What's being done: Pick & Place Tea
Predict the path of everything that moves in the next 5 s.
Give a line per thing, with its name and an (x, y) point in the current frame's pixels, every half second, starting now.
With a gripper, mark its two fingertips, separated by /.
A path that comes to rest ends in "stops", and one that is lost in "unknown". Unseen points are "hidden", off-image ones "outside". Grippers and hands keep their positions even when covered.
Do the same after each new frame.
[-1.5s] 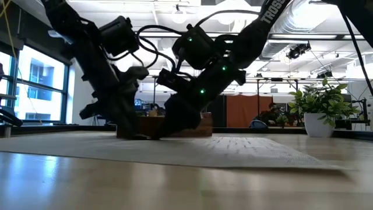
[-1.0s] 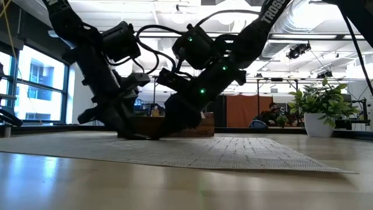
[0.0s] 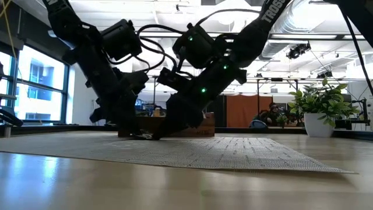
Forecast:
green foil tea packet: (143, 135) (140, 123) (138, 112) (137, 111) (137, 116) stops
robot's left gripper: (137, 134)/(137, 134) (143, 109)/(143, 109) (136, 99)/(136, 99) (130, 105)/(130, 105) (132, 106)/(136, 108) (113, 78)/(117, 81) (83, 45)/(87, 46) (96, 51)/(99, 48) (102, 43)/(102, 40) (107, 40)/(104, 37) (108, 45)/(105, 40)
robot's right gripper: (158, 144)/(158, 144) (177, 105)/(177, 105) (198, 102)/(198, 102) (196, 101)/(196, 101) (195, 101)/(195, 101) (198, 100)/(198, 100) (235, 65)/(235, 65) (280, 15)/(280, 15) (298, 13)/(298, 13) (297, 25)/(297, 25) (296, 34)/(296, 34)

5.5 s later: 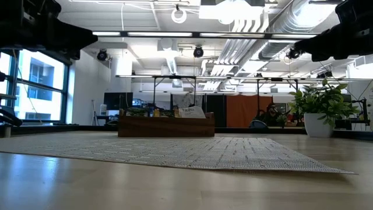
robot's left gripper: (97, 36)/(92, 32) (100, 42)/(95, 38) (100, 61)/(96, 58) stops
robot's right gripper: (295, 45)/(295, 45) (294, 46)/(294, 46) (296, 57)/(296, 57) (302, 53)/(302, 53) (300, 48)/(300, 48) (299, 58)/(298, 58) stops

